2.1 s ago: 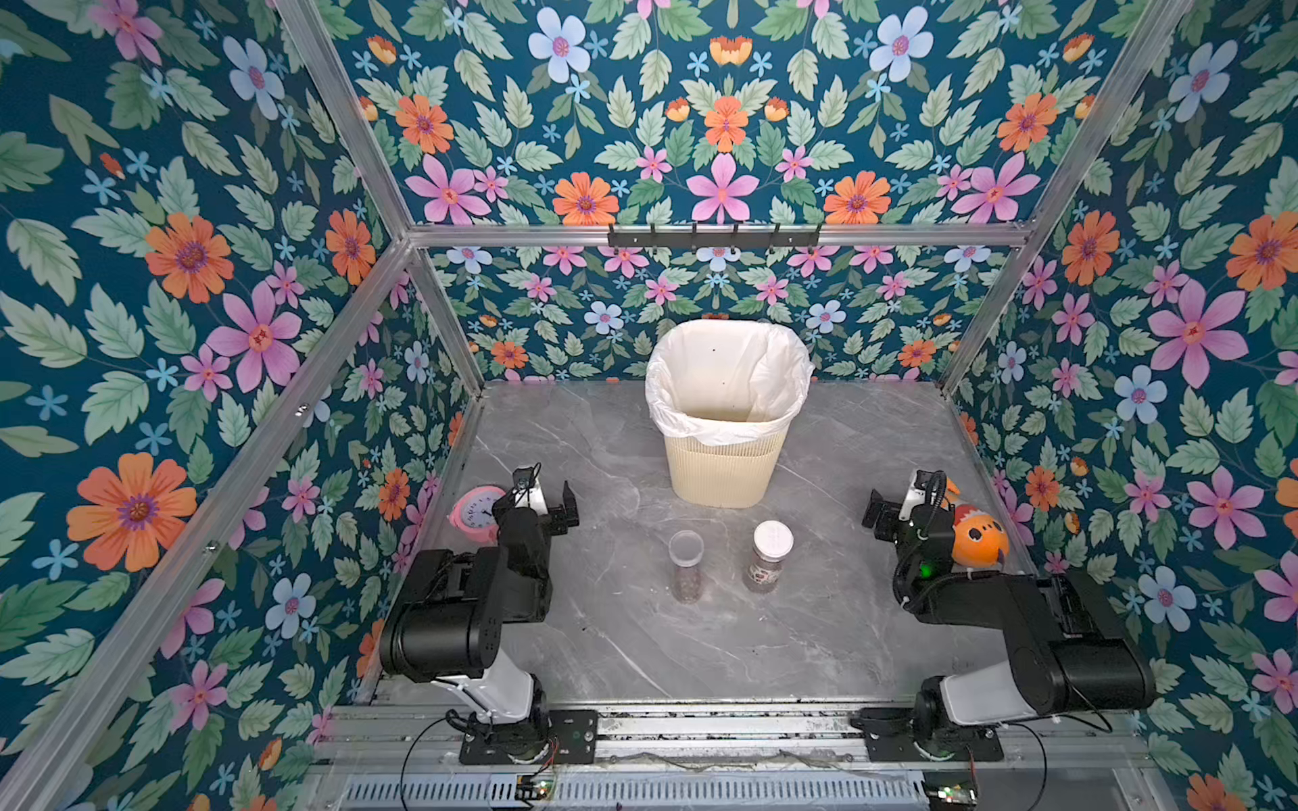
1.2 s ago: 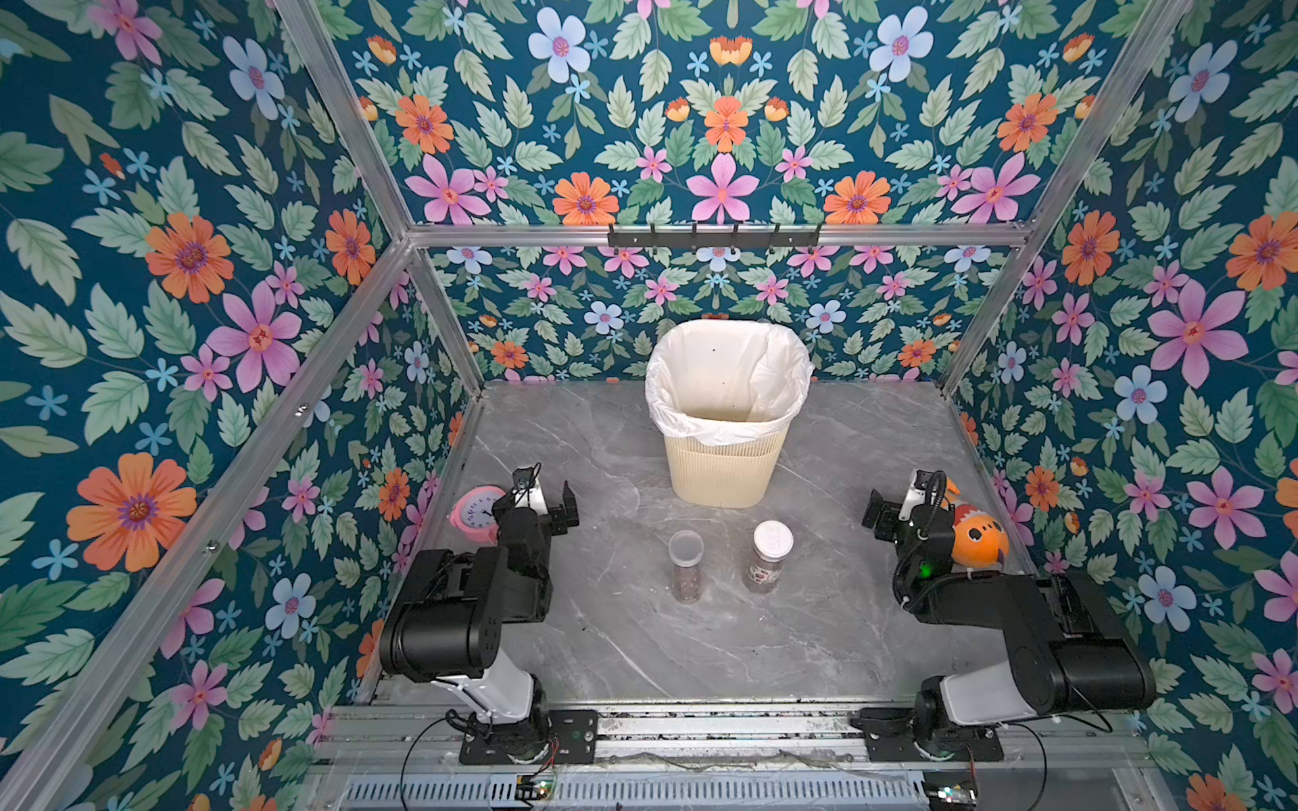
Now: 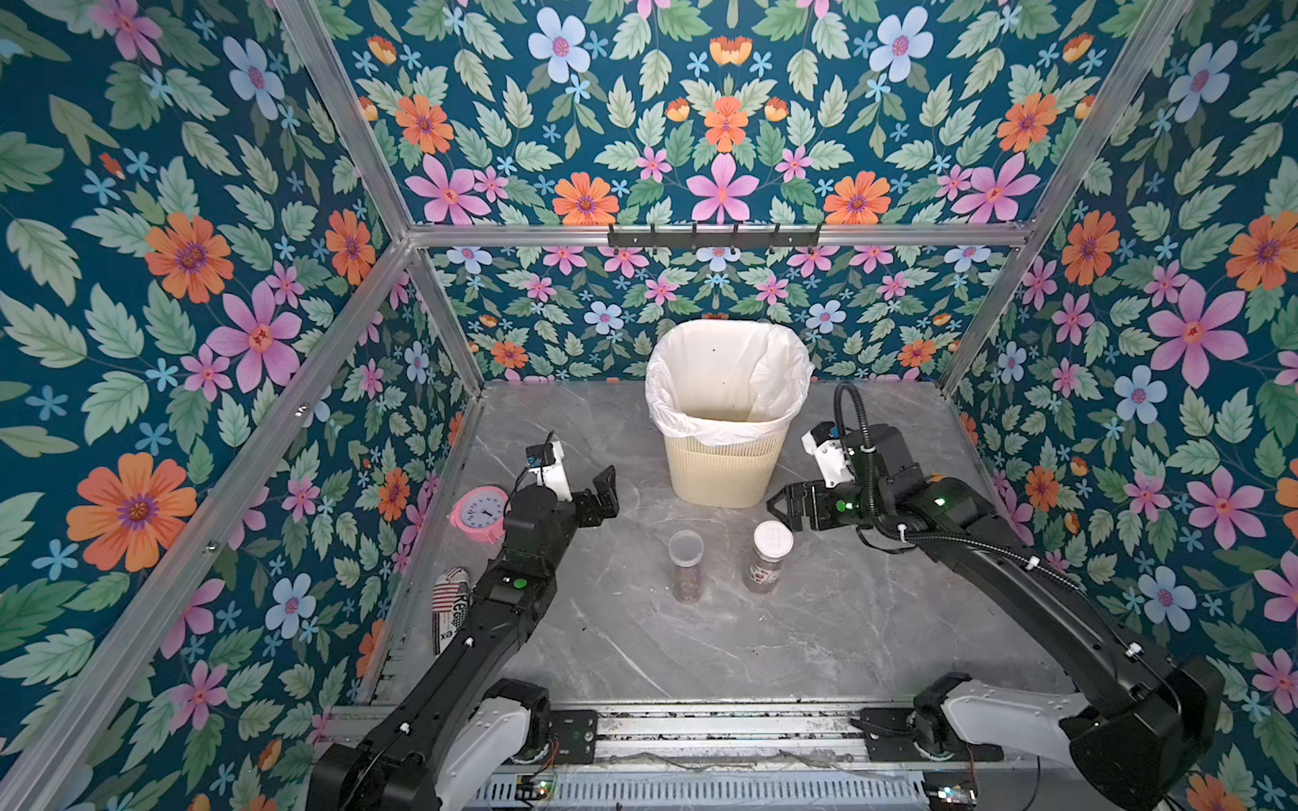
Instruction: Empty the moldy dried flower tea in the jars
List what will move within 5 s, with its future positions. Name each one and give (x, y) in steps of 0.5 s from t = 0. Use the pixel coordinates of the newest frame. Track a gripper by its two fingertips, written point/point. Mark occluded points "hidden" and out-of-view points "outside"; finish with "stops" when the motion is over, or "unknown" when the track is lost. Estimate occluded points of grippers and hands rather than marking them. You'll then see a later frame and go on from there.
tea jar with white lid: (767, 556) (767, 556) (767, 555) (775, 550) (795, 539) stops
robot's left gripper: (563, 476)/(612, 470) (567, 486)/(616, 480) (569, 488)/(617, 482) (581, 475)/(628, 473) (670, 455)/(712, 482) (773, 487)/(792, 545) (798, 514)/(807, 568) (804, 519)/(810, 554) (800, 525)/(806, 559) (802, 526)/(805, 559) (809, 531)/(808, 565)
robot's right gripper: (768, 507)/(811, 501) (748, 537)/(791, 526) (749, 549)/(786, 538) (759, 541)/(791, 531) (798, 521)/(830, 516) (807, 518)/(837, 515) (793, 517)/(820, 515) (788, 518)/(817, 515) (791, 523)/(819, 517) (794, 528)/(817, 519) (796, 555)/(820, 521)

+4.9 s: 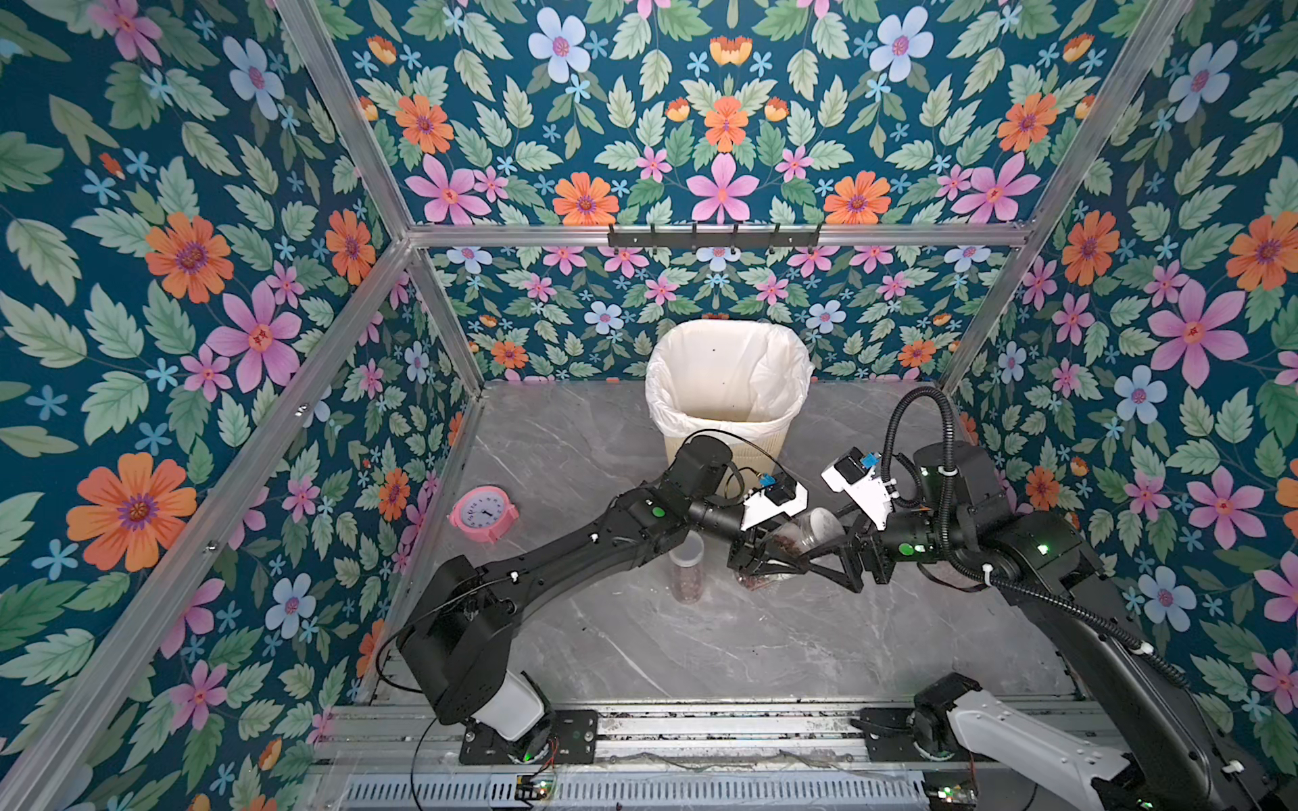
tea jar with white lid: (789, 545) (782, 521) (776, 505) (776, 511) (781, 529) (781, 523) (779, 499) (779, 501) (776, 506) (778, 530) (775, 516)
robot's left gripper: (809, 536)/(807, 569) (800, 500)/(810, 534) (786, 488)/(801, 520) (788, 492)/(802, 525) (806, 521)/(809, 556) (809, 522)/(812, 557) (793, 479)/(810, 510) (789, 478)/(807, 509) (796, 488)/(806, 522) (815, 526)/(810, 556) (798, 493)/(807, 524)
robot's right gripper: (799, 560)/(820, 526) (790, 510)/(818, 500) (787, 499)/(819, 493) (786, 494)/(810, 490) (799, 530)/(817, 515) (791, 527)/(812, 496) (786, 485)/(817, 479) (785, 469)/(810, 468) (794, 486)/(812, 480) (799, 520)/(807, 498) (785, 477)/(810, 466)

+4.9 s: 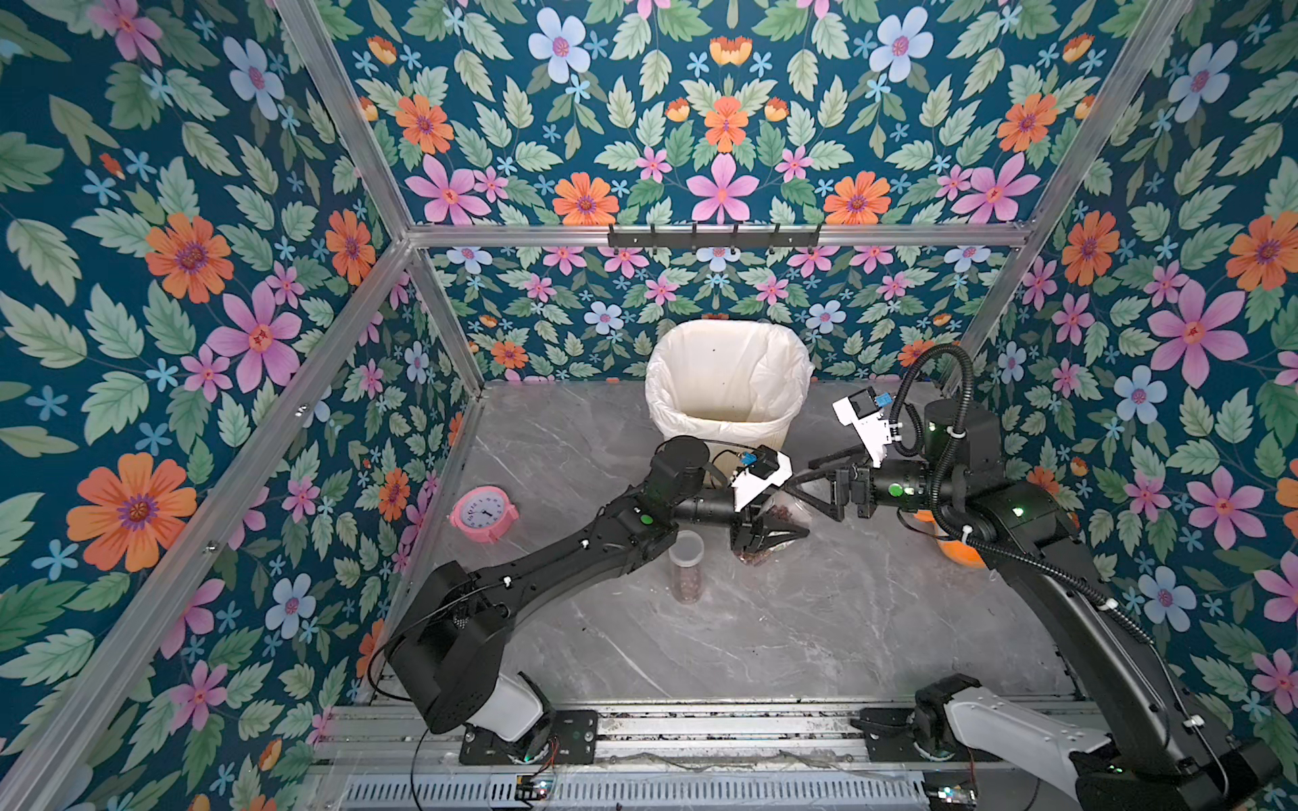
tea jar with white lid: (775, 519) (773, 497) (764, 497) (764, 496) (766, 491) (765, 486) (762, 488) (762, 500) (766, 520) (767, 502) (763, 490)
robot's left gripper: (803, 500)/(809, 532) (782, 471)/(800, 500) (782, 475)/(796, 505) (804, 514)/(801, 546) (787, 473)/(800, 502) (774, 453)/(796, 477) (776, 455)/(797, 479) (783, 474)/(796, 500) (794, 499)/(795, 525) (781, 467)/(796, 493) (767, 455)/(789, 479)
robot's right gripper: (786, 482)/(808, 467) (784, 456)/(807, 458) (783, 466)/(802, 464) (788, 495)/(791, 480) (783, 468)/(804, 461) (772, 438)/(796, 440) (773, 436)/(794, 437) (773, 457)/(787, 452) (772, 479)/(774, 462) (769, 443)/(782, 439) (762, 432)/(783, 433)

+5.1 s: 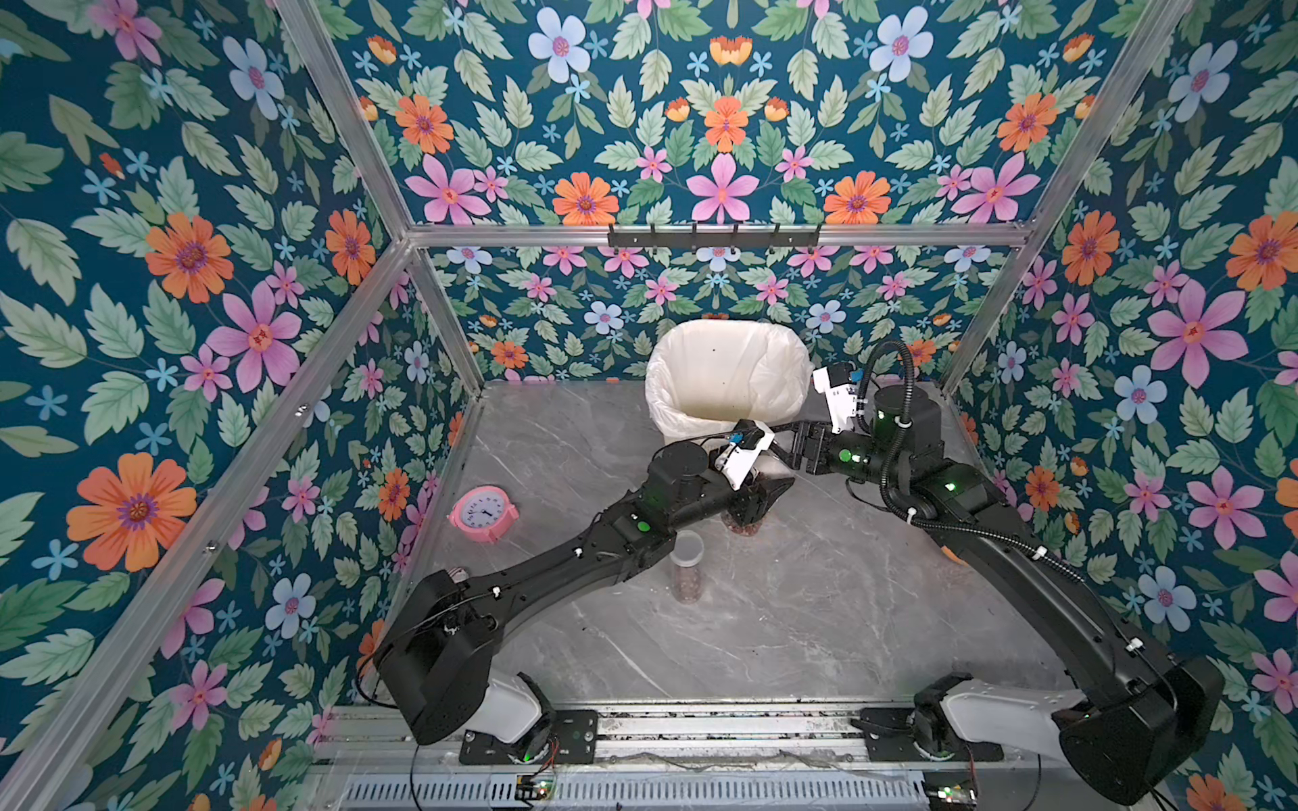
tea jar with white lid: (763, 489) (763, 489) (755, 502) (751, 505) (744, 489) (739, 496) (740, 500) (743, 502) (747, 513) stops
robot's left gripper: (767, 455)/(789, 479) (768, 456)/(790, 481) (774, 472)/(787, 498) (780, 487)/(787, 516) (748, 469)/(761, 501) (748, 473)/(755, 508) (752, 471)/(759, 506) (758, 480)/(762, 516) (763, 493)/(766, 530) stops
robot's right gripper: (762, 433)/(783, 434) (766, 437)/(788, 439) (771, 454)/(781, 449) (775, 464)/(778, 449) (786, 461)/(807, 460) (774, 474)/(793, 487) (764, 479)/(781, 493) (766, 494)/(780, 503) (774, 519)/(790, 513) (766, 501)/(787, 496) (772, 506)/(786, 504)

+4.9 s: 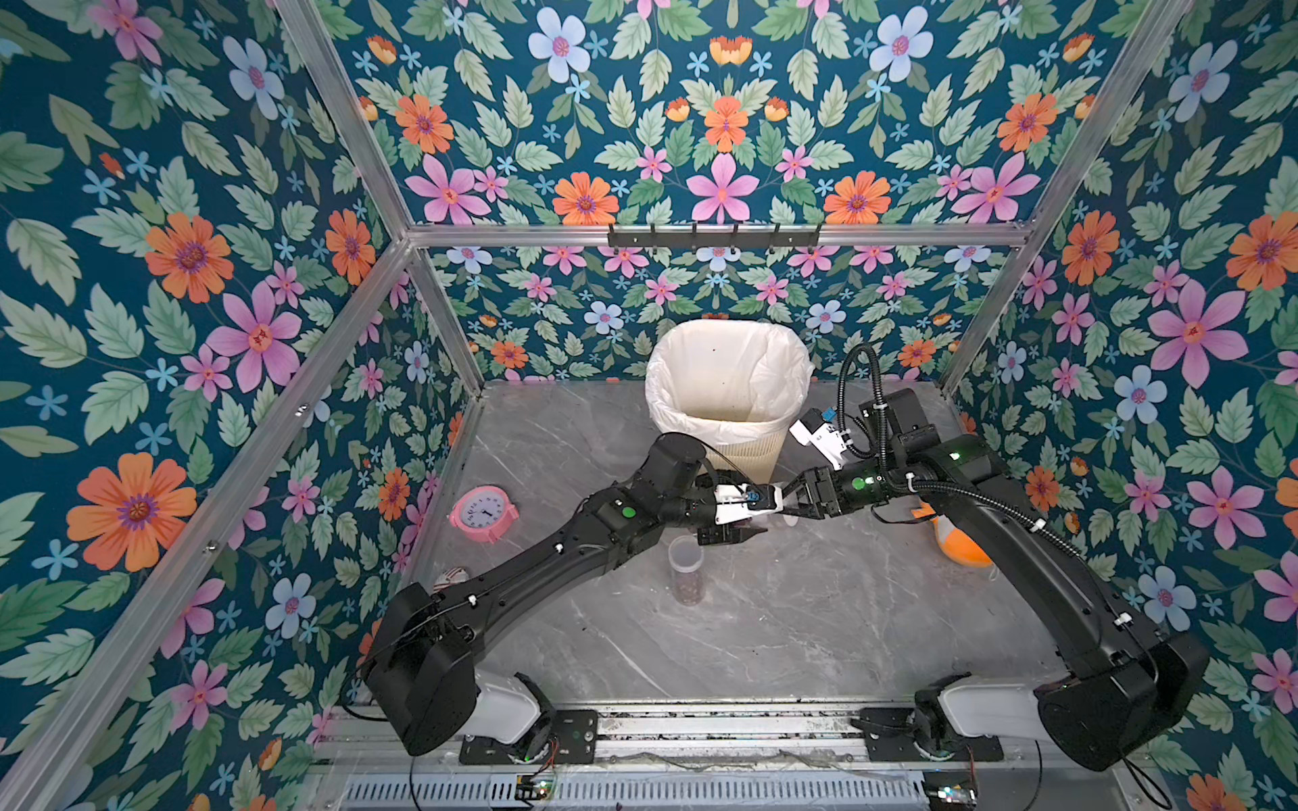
tea jar with white lid: (750, 515) (750, 517) (754, 524) (758, 520) (761, 504) (763, 499) (768, 505) (775, 521) (769, 503) stops
robot's left gripper: (764, 494)/(767, 530) (773, 497)/(773, 533) (775, 514)/(772, 548) (781, 510)/(777, 546) (775, 482)/(777, 517) (776, 478)/(778, 514) (786, 491)/(785, 528) (793, 507)/(789, 544) (787, 492)/(787, 528) (782, 477)/(786, 513) (786, 480)/(789, 516)
robot's right gripper: (771, 506)/(787, 504) (779, 517)/(795, 509) (780, 540)/(791, 514) (784, 554)/(797, 507) (787, 505)/(809, 493) (781, 490)/(798, 491) (790, 509)/(805, 497) (802, 542)/(811, 508) (793, 516)/(814, 486) (787, 484)/(805, 485) (794, 495)/(810, 493)

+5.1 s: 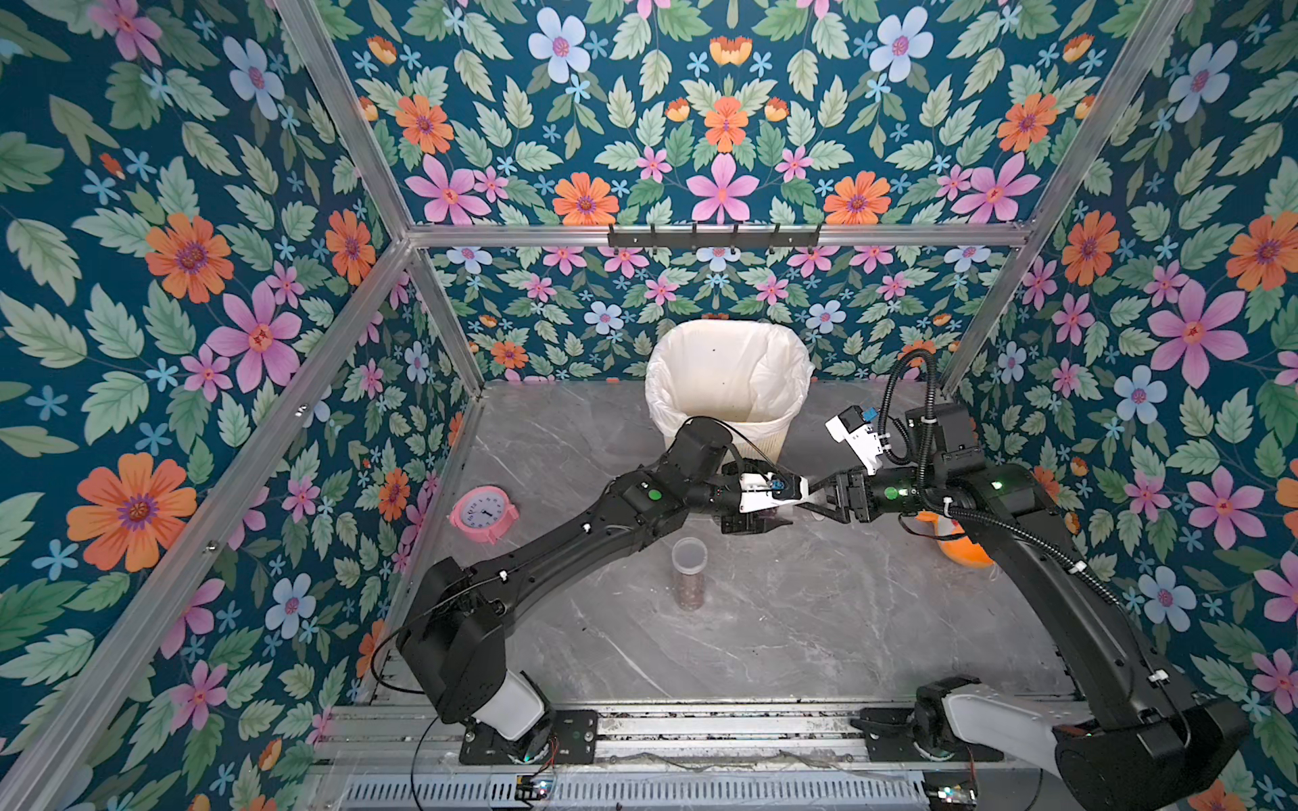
tea jar with white lid: (773, 499) (778, 521) (773, 505) (772, 492) (776, 505) (780, 523) (776, 501) (776, 500) (779, 525) (783, 525) (785, 513)
robot's left gripper: (788, 484)/(790, 520) (799, 513)/(794, 549) (784, 483)/(786, 519) (782, 475)/(787, 511) (792, 483)/(793, 519) (799, 515)/(794, 551) (788, 486)/(790, 522) (789, 480)/(792, 516) (798, 514)/(794, 549) (802, 514)/(797, 549) (794, 508)/(791, 542)
robot's right gripper: (796, 501)/(811, 495) (806, 547)/(816, 512) (798, 510)/(820, 493) (791, 483)/(809, 486) (802, 503)/(816, 495) (806, 557)/(816, 512) (798, 504)/(818, 490) (800, 500)/(816, 493) (809, 546)/(822, 515) (813, 544)/(824, 512) (817, 527)/(827, 501)

